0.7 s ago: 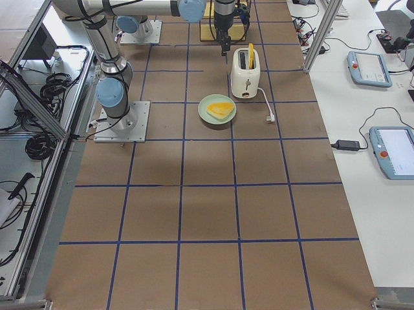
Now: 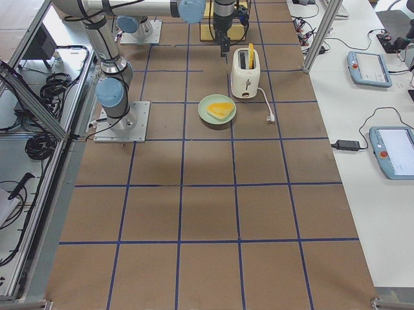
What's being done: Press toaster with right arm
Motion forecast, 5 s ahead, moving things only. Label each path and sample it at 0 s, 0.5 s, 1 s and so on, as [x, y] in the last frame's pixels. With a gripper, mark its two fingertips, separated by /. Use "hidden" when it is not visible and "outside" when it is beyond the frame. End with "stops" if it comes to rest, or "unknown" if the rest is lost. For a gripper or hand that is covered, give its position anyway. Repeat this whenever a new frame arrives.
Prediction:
black robot gripper: [223, 57]/[225, 57] [223, 58]/[225, 58] [229, 61]/[231, 61] [243, 70]/[245, 70] [245, 76]/[247, 76] [247, 82]/[250, 82] [247, 85]/[250, 85] [247, 87]/[249, 87] [246, 89]/[248, 89] [244, 94]/[247, 94] [246, 90]/[249, 90]

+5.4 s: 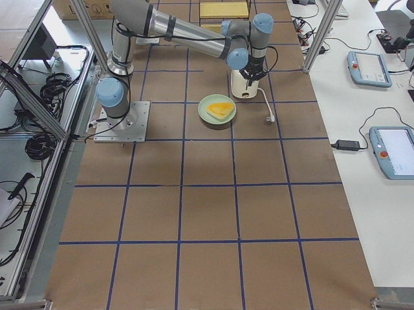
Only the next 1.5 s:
black robot gripper: [248, 86]/[251, 86] [233, 72]/[235, 72] [217, 57]/[220, 57] [205, 46]/[208, 46]

